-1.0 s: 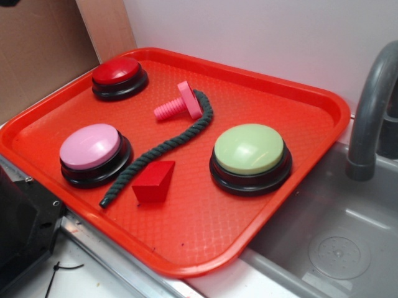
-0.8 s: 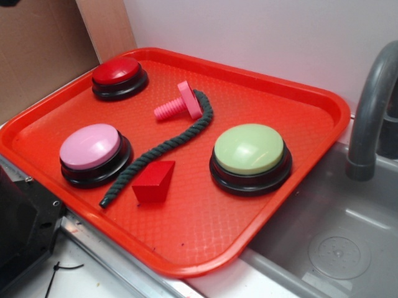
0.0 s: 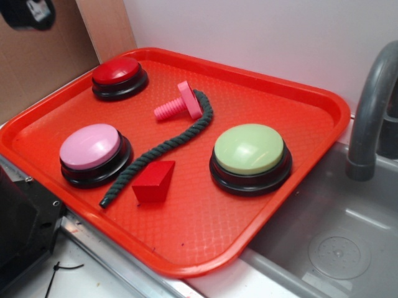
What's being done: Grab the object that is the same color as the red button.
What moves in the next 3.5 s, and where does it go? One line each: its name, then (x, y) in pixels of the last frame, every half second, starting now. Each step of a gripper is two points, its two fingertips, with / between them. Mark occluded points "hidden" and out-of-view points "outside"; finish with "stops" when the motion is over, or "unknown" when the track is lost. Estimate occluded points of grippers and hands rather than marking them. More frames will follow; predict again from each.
red triangular block: (154, 181) (154, 181) (154, 181) (154, 181) (154, 181) (156, 181) (132, 135) (97, 44)
dark green rope: (165, 147) (165, 147) (165, 147) (165, 147) (164, 147) (164, 147) (161, 125) (168, 128)
robot's right gripper: outside/(43, 26) (34, 80)/(91, 69) (92, 134)/(146, 120) (122, 176)/(175, 164) (140, 198)/(193, 187) (151, 201)/(191, 193) (125, 172)/(164, 173) (88, 49)/(115, 54)

